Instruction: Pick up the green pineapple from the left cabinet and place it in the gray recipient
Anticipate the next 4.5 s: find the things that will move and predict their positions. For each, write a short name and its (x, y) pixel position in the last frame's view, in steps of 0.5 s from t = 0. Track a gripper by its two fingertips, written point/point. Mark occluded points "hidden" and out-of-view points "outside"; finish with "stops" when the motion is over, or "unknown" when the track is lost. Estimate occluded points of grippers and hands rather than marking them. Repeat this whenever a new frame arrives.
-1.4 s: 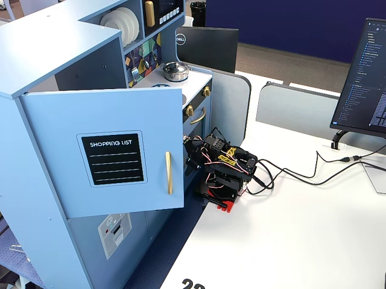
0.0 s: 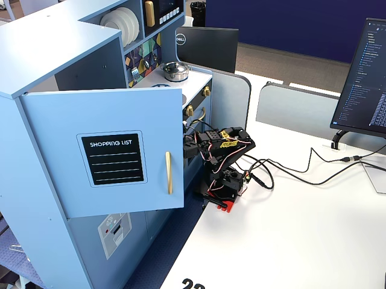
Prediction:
green toy pineapple: hidden hidden hidden hidden hidden (158, 91) (147, 92) hidden hidden hidden
black robot gripper: (157, 164)/(152, 152) (146, 163)/(142, 152) (135, 161)/(132, 152) (124, 160)/(122, 152) (148, 152)/(147, 144) (153, 113)/(157, 107) (144, 98)/(150, 93) (134, 105)/(144, 93) (158, 109)/(165, 98) (177, 170)/(176, 167)

